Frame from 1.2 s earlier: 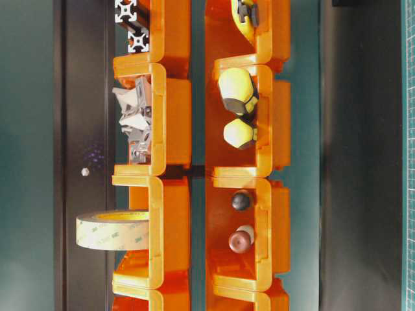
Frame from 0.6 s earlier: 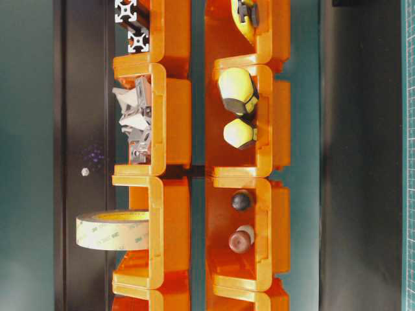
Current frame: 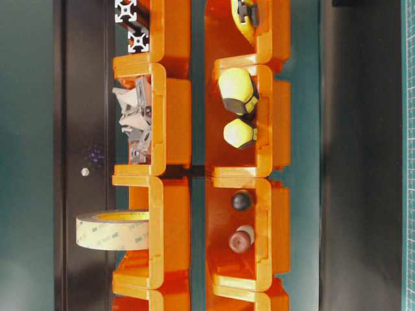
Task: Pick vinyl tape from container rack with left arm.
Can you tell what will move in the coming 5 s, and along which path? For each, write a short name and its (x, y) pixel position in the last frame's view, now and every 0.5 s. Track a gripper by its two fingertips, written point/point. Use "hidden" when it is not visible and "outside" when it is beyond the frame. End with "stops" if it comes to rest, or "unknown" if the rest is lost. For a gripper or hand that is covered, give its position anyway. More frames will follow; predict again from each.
red vinyl tape roll: (132, 306) (132, 306) (132, 306) (132, 306) (132, 305) (80, 304) (16, 274) (221, 215) (369, 198) hidden hidden
black gripper: outside outside outside outside outside outside outside (279, 211)/(305, 232) (364, 208)/(389, 226) (388, 199)/(414, 225) (357, 182)/(400, 214)

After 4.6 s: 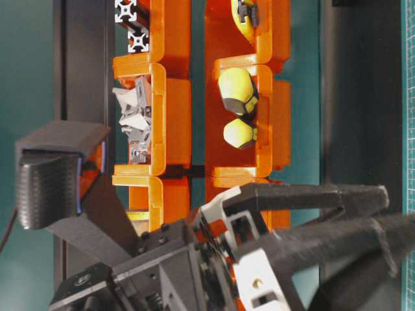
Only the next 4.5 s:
black gripper: (387, 196)/(414, 225) (347, 178)/(396, 210) outside outside outside outside outside outside outside outside

